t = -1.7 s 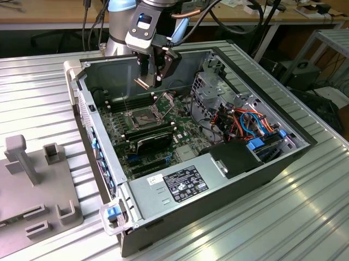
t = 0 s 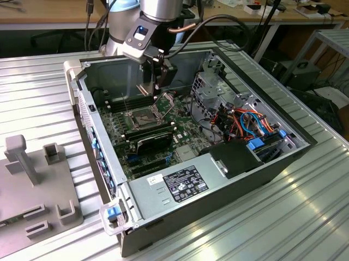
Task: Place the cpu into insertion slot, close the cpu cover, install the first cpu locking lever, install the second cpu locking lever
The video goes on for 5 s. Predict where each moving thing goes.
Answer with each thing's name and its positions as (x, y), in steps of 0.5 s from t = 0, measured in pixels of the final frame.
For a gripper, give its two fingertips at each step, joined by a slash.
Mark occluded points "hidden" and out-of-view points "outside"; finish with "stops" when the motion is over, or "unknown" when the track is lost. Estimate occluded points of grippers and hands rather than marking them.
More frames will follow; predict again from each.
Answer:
square silver CPU: (149, 88) (149, 91) (148, 94) (147, 97) (146, 100) (147, 101) (146, 105) (145, 110) (145, 113) stops
gripper: (156, 94)/(148, 83) (155, 96)/(147, 85) (154, 100)/(147, 89) (152, 102)/(146, 91) (152, 105)/(145, 94) (152, 107)/(146, 96) (152, 110)/(145, 99) (150, 114)/(144, 103) (149, 117)/(144, 106) (150, 120)/(144, 109) (150, 120)/(144, 109)

